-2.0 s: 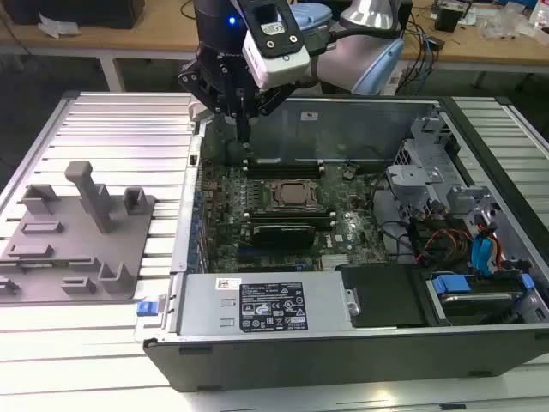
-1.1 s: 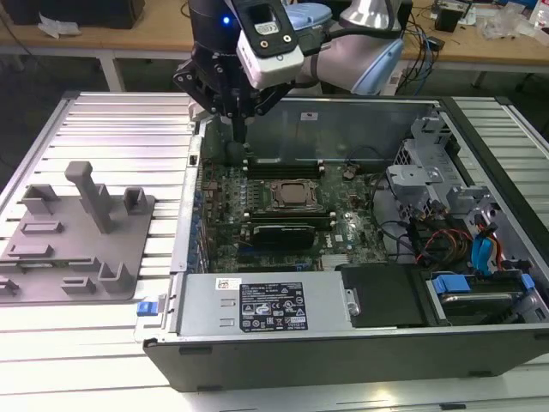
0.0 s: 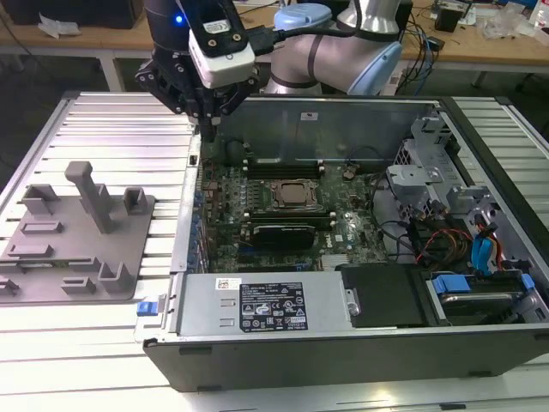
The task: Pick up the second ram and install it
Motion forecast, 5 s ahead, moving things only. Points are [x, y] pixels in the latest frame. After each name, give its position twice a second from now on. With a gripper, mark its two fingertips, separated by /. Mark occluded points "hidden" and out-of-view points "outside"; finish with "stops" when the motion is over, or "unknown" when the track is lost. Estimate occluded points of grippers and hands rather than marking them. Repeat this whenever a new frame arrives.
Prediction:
gripper: [210, 147]/[210, 147] [193, 147]/[193, 147] [171, 148]/[171, 148] [148, 148]/[148, 148] [133, 149]/[133, 149] [124, 149]/[124, 149] [113, 149]/[113, 149] [99, 150]/[99, 150] [91, 150]/[91, 150] [80, 152]/[80, 152] [64, 157]/[64, 157]

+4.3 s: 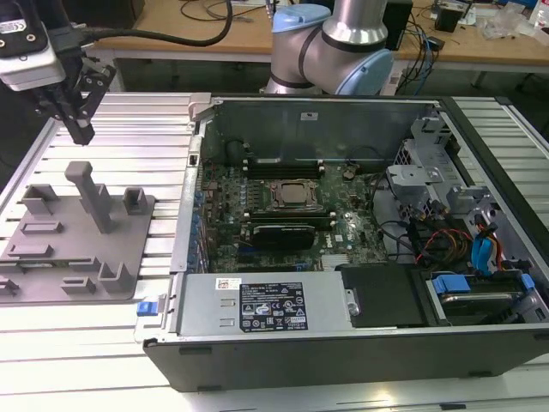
gripper: [86, 151]/[86, 151] [70, 155]/[70, 155] [57, 160]/[57, 160] [47, 167]/[47, 167] [41, 175]/[41, 175] [32, 187]/[32, 187] [26, 199]/[26, 199] [22, 208]/[22, 208] stops

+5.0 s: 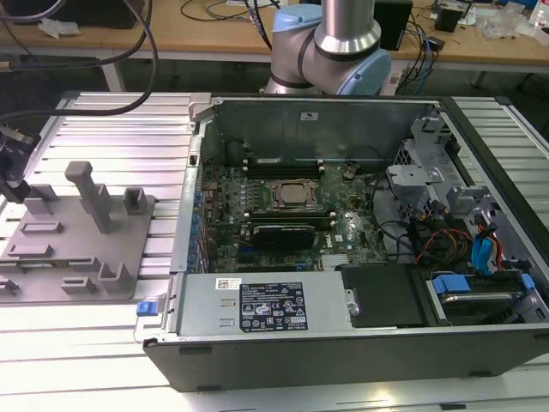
gripper: [19, 209]/[19, 209] [19, 209]/[19, 209] [19, 210]/[19, 210] [20, 211]/[20, 211] [20, 212]/[20, 212] [20, 215]/[20, 215] [21, 217]/[21, 217] [21, 220]/[21, 220] [21, 223]/[21, 223] stops

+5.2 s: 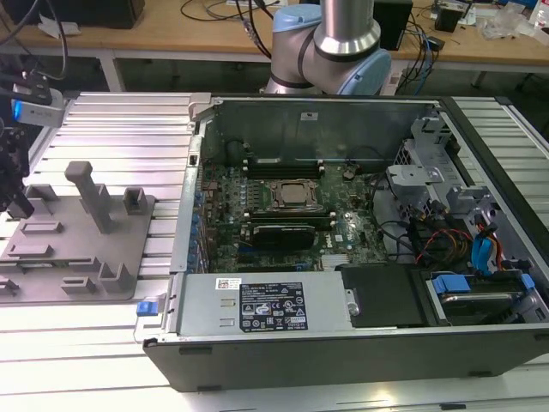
gripper: [22, 227]/[22, 227] [20, 231]/[20, 231] [21, 236]/[21, 236] [21, 241]/[21, 241] [23, 246]/[23, 246] [24, 251]/[24, 251] [26, 263]/[26, 263] [29, 266]/[29, 266] [30, 264]/[28, 269] [32, 260]/[26, 275] [34, 265]/[28, 280]

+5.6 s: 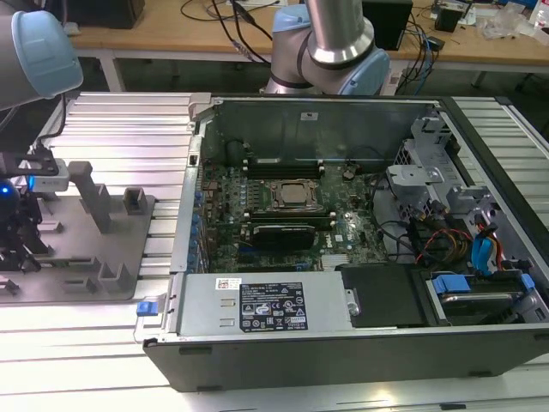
green RAM stick: [46, 263] [46, 262] [45, 261] [45, 261] [45, 260] [40, 256] [34, 248] [28, 240] [22, 231] [14, 220] [6, 209]
gripper: [36, 267]/[30, 282] [36, 267]/[30, 282] [34, 272]/[32, 277] [33, 274]/[33, 274] [31, 272]/[31, 272] [27, 267]/[27, 267] [20, 258]/[20, 258] [12, 249]/[12, 249] [5, 241]/[5, 241] outside outside

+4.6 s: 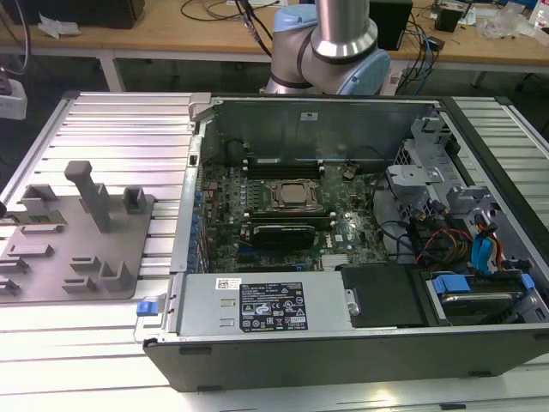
green RAM stick: [12, 218] [5, 207] [1, 193] [0, 175] [0, 157] [0, 148] [0, 141] [0, 141] [0, 141] [12, 141] [31, 141]
gripper: outside outside outside outside outside outside outside outside outside outside [21, 146]/[21, 146]

